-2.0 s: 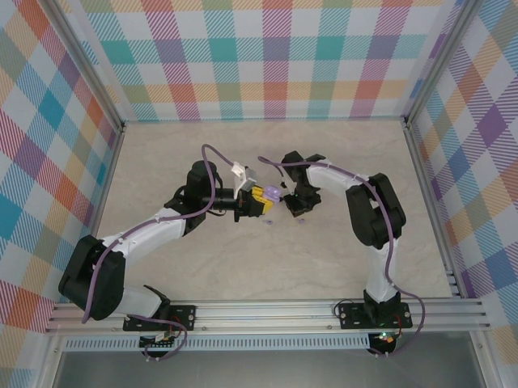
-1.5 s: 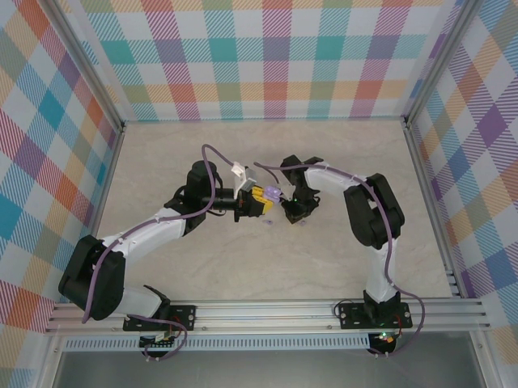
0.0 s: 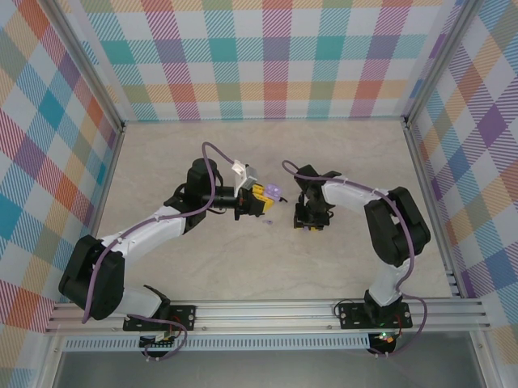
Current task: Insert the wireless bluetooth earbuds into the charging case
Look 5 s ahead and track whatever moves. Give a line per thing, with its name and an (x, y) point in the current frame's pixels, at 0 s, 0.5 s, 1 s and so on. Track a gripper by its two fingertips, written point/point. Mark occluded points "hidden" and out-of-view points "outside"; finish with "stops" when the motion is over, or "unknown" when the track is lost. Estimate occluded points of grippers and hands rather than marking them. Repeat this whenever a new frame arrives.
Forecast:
purple charging case: (271, 192) (271, 192) (271, 192) (271, 192) (267, 190) (261, 190) stops
robot's left gripper: (271, 197)/(272, 201) (271, 197)/(272, 201) (271, 197)/(272, 201) (271, 198)/(272, 201) (268, 192)/(269, 195) (261, 194)/(263, 196) stops
robot's right gripper: (299, 228)/(309, 229) (302, 227)/(307, 227) (301, 228)/(307, 226) (301, 228)/(306, 227) (303, 221)/(306, 220) (304, 214)/(307, 213) (302, 220)/(308, 218) (306, 222)/(317, 217) (305, 226)/(315, 221) (309, 224)/(315, 222) (307, 220)/(311, 220)

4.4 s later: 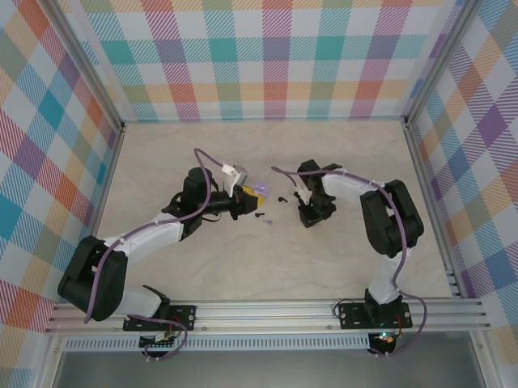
robot's right gripper: (308, 225)/(315, 222) (309, 222)/(313, 221) (299, 215)/(308, 215) (299, 216)/(309, 213) (296, 218)/(304, 213) (299, 219)/(305, 214) (299, 220)/(307, 214) (302, 224)/(309, 218) (302, 224)/(309, 218) (300, 219)/(307, 213) (302, 218)/(307, 214)

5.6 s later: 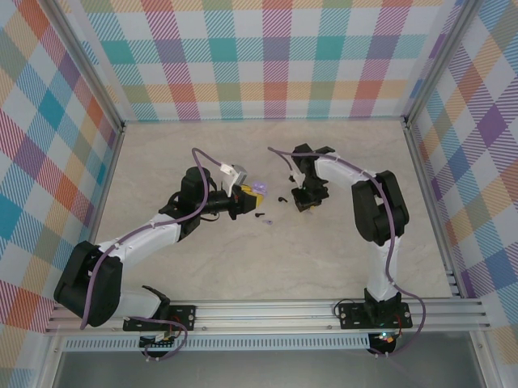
purple charging case: (258, 188) (258, 188) (265, 199) (274, 196) (280, 190) (282, 181) (281, 176) stops
purple earbud: (309, 211) (307, 211) (302, 205) (295, 187) (290, 174) (287, 171) (285, 172) (284, 172) stops
robot's left gripper: (259, 194)/(261, 197) (259, 194)/(261, 197) (267, 205)/(270, 206) (275, 202)/(277, 204) (282, 198)/(284, 200) (284, 182)/(286, 185) stops
robot's right gripper: (303, 210)/(307, 209) (300, 209)/(304, 209) (299, 200)/(303, 202) (291, 179)/(294, 180) (291, 166)/(293, 168) (286, 166)/(288, 167) (284, 167)/(286, 168) (283, 167)/(285, 168) (282, 168)/(285, 169) (284, 171)/(287, 172) (283, 171)/(288, 173)

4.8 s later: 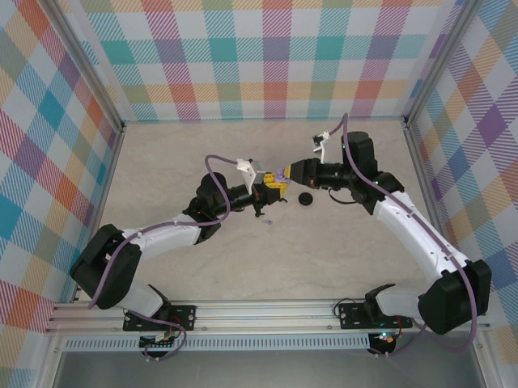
purple charging case: (281, 176) (282, 176) (285, 177) (288, 180) (289, 181) stops
robot's left gripper: (284, 181)/(286, 185) (287, 180)/(289, 184) (292, 184)/(294, 188) (294, 186)/(295, 189) (295, 188)/(296, 191) stops
robot's right gripper: (284, 173)/(287, 174) (281, 172)/(287, 173) (283, 179)/(290, 176) (284, 182)/(294, 176) (286, 178)/(296, 172) (286, 180)/(295, 174) (288, 182)/(297, 177) (289, 181)/(297, 178) (290, 183)/(296, 181) (288, 189)/(296, 185) (294, 187)/(306, 181)

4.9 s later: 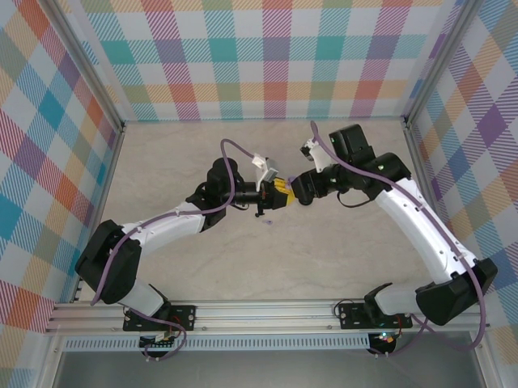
purple charging case: (292, 183) (292, 183) (292, 183) (292, 185) (291, 189) (277, 185) (263, 181) (248, 176) stops
purple earbud: hidden hidden (291, 185) (291, 187) (290, 191) (276, 186) (262, 182) (248, 178) stops
robot's left gripper: (295, 191)/(296, 195) (294, 192)/(295, 195) (294, 191)/(296, 195) (295, 193)/(296, 196) (294, 197)/(295, 200) (271, 181)/(273, 184) (251, 179)/(253, 182) stops
robot's right gripper: (293, 188)/(304, 183) (299, 184)/(307, 181) (298, 186)/(303, 184) (298, 188)/(303, 186) (297, 193)/(303, 190) (305, 191)/(314, 188) (280, 209)/(290, 207) (264, 222)/(274, 220) (266, 222)/(274, 220) (275, 222)/(279, 220) (289, 228)/(297, 222)

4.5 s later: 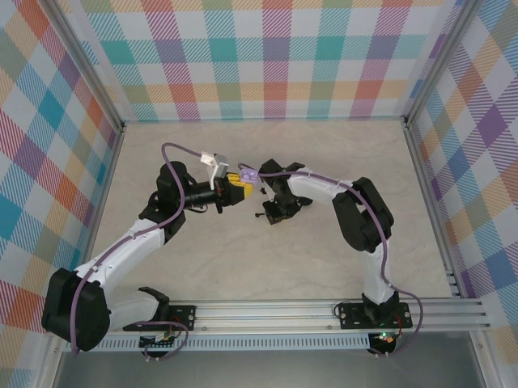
robot's right gripper: (275, 222)/(279, 220) (289, 228)/(297, 222) (286, 222)/(296, 219) (286, 227)/(296, 228) stops

